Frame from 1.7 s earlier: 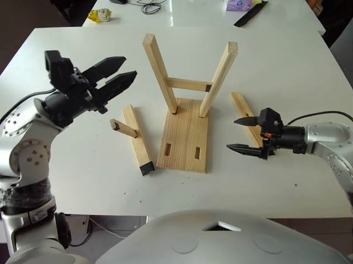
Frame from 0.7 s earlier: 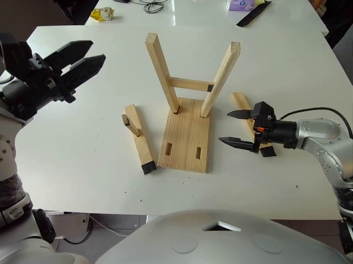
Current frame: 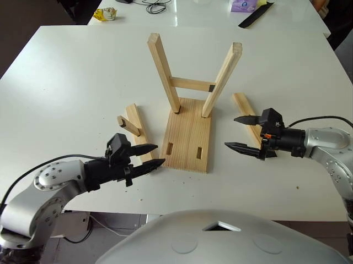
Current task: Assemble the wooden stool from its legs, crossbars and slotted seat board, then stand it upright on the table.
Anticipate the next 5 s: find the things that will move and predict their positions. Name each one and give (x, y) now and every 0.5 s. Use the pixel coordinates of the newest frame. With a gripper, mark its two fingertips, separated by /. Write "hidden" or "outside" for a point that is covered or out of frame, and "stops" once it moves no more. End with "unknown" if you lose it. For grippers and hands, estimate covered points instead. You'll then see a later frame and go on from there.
wooden leg with crossbar: (138, 136) (136, 134) (133, 133) (131, 131) (131, 131) (131, 131) (131, 131) (124, 123) (106, 57) (112, 15) (157, 30)
left gripper: (158, 146)/(165, 160) (146, 150)/(152, 164) (132, 144)/(138, 158) (118, 131)/(127, 141) (115, 139)/(132, 140) (120, 143)/(137, 144) (122, 145)/(136, 146) (115, 138)/(128, 138) (99, 58)/(114, 58) (103, 13)/(118, 15) (139, 44)/(151, 54)
right gripper: (233, 120)/(224, 144) (232, 121)/(222, 144) (231, 121)/(221, 144) (232, 122)/(222, 145) (234, 127)/(223, 150) (234, 127)/(222, 149) (233, 127)/(222, 148) (232, 127)/(220, 148) (235, 115)/(225, 137) (236, 96)/(231, 119) (232, 70)/(239, 94)

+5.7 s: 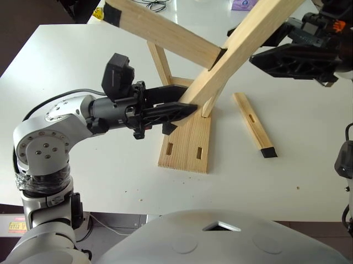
wooden leg with crossbar: (220, 52) (225, 56) (227, 65) (229, 50) (247, 68) (231, 102) (217, 129) (212, 130) (211, 132) (217, 137) (214, 141)
left gripper: (189, 89)/(198, 107) (195, 93)/(203, 112) (196, 84)/(201, 100) (194, 91)/(201, 123) (149, 136)/(158, 164) (146, 136)/(155, 164) (144, 135)/(153, 163) (145, 132)/(154, 160) (146, 130)/(156, 158) stops
right gripper: (227, 33)/(249, 59) (225, 48)/(233, 70) (220, 68)/(224, 88) (226, 49)/(229, 69) (238, 69)/(239, 90) (226, 100)/(226, 119) (215, 127)/(213, 144) (211, 129)/(208, 146) (210, 130)/(207, 148) (215, 134)/(212, 152) (213, 136)/(211, 155)

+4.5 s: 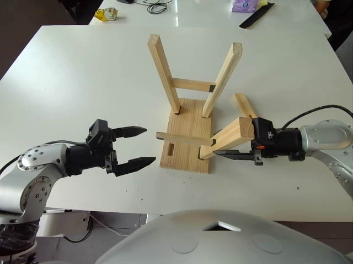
wooden stool seat with two legs and crossbar: (190, 111) (189, 112) (188, 104) (187, 103) stops
wooden leg with crossbar: (217, 137) (214, 141) (210, 126) stops
slotted wooden leg: (254, 124) (254, 124) (253, 126) (253, 126) (254, 125) (254, 125) (254, 125) (248, 126) (274, 68) (243, 16) (210, 34)
left gripper: (147, 130)/(156, 158) (148, 130)/(157, 158) (149, 127)/(158, 155) (150, 125)/(159, 153) (142, 119)/(153, 145) (114, 108)/(131, 131) (114, 100)/(133, 122) (103, 87)/(124, 107) (69, 0)/(105, 0) (154, 0)/(171, 12) (184, 20)/(192, 52)
right gripper: (215, 134)/(212, 152) (213, 136)/(211, 155) (211, 123)/(208, 139) (214, 121)/(210, 137) (236, 116)/(228, 135) (271, 121)/(254, 135) (267, 133)/(252, 142) (263, 133)/(250, 140) (287, 86)/(273, 91) (256, 23)/(243, 42) (233, 43)/(224, 68)

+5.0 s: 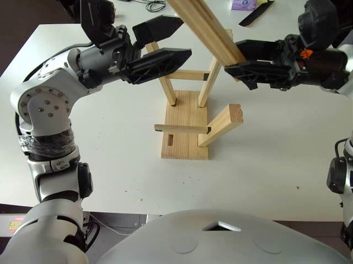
slotted wooden leg: (210, 34) (193, 36) (187, 39) (183, 39) (176, 33) (115, 32) (100, 95) (123, 124) (134, 140) (139, 147) (136, 145)
left gripper: (184, 20)/(192, 52) (179, 0)/(194, 29) (185, 0)/(190, 19) (179, 0)/(185, 11) (151, 0)/(161, 3) (74, 15)/(86, 19) (118, 81)/(126, 101) (137, 109)/(144, 129) (148, 124)/(155, 144) (153, 132)/(158, 151) (150, 132)/(155, 150)
right gripper: (233, 43)/(224, 68) (226, 53)/(218, 79) (224, 60)/(218, 87) (221, 59)/(218, 88) (221, 56)/(221, 87) (266, 66)/(262, 94) (279, 105)/(273, 129) (273, 115)/(273, 141) (270, 119)/(271, 144) (268, 120)/(269, 147) (264, 123)/(266, 150)

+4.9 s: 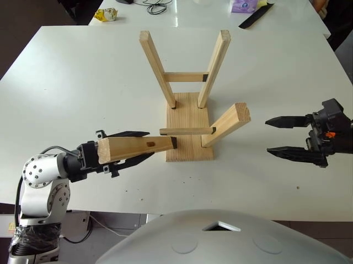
wooden stool seat with two legs and crossbar: (187, 103) (185, 104) (182, 107) (183, 109) (190, 107) (192, 102) (194, 99) (195, 97) (196, 95) (197, 93) (199, 91)
wooden leg with crossbar: (216, 126) (214, 128) (213, 130) (215, 132) (222, 131) (226, 123) (229, 118) (231, 115) (234, 112) (238, 108) (241, 104)
slotted wooden leg: (137, 147) (135, 136) (138, 134) (141, 136) (152, 134) (159, 128) (163, 124) (167, 121) (170, 118) (176, 116) (181, 116)
left gripper: (150, 133)/(155, 152) (151, 125)/(153, 145) (155, 125)/(156, 144) (159, 128)/(158, 147) (169, 127)/(168, 146) (175, 121)/(175, 138) (177, 117)/(180, 136) (178, 115)/(185, 135) (180, 112)/(190, 135) (183, 110)/(196, 133) (187, 109)/(201, 130)
right gripper: (265, 123)/(267, 150) (260, 125)/(263, 154) (250, 129)/(252, 158) (247, 128)/(248, 158) (243, 126)/(243, 157) (237, 120)/(236, 149) (238, 122)/(235, 148) (241, 126)/(235, 151) (243, 130)/(236, 153) (226, 120)/(218, 140) (205, 107)/(197, 123)

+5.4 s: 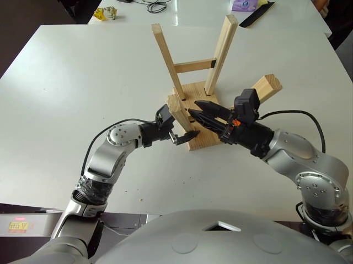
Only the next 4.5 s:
wooden leg with crossbar: (241, 104) (240, 104) (238, 105) (235, 105) (235, 105) (237, 105) (245, 103) (254, 101) (259, 92) (260, 84)
slotted wooden leg: (181, 116) (180, 116) (177, 114) (174, 112) (174, 112) (176, 113) (187, 116) (198, 118) (212, 118) (221, 116)
left gripper: (187, 109)/(200, 131) (187, 109)/(200, 131) (174, 111)/(187, 133) (147, 113)/(163, 128) (129, 104)/(150, 110) (120, 92)/(142, 100) (147, 93)/(165, 106) (174, 95)/(187, 112) (190, 96)/(203, 113) (196, 96)/(211, 112)
right gripper: (194, 102)/(188, 109) (191, 109)/(188, 114) (203, 125)/(202, 127) (241, 123)/(240, 125) (269, 91)/(267, 92) (271, 86)/(269, 87) (259, 113)/(257, 115) (246, 141)/(245, 142) (244, 138)/(243, 140) (246, 124)/(245, 126)

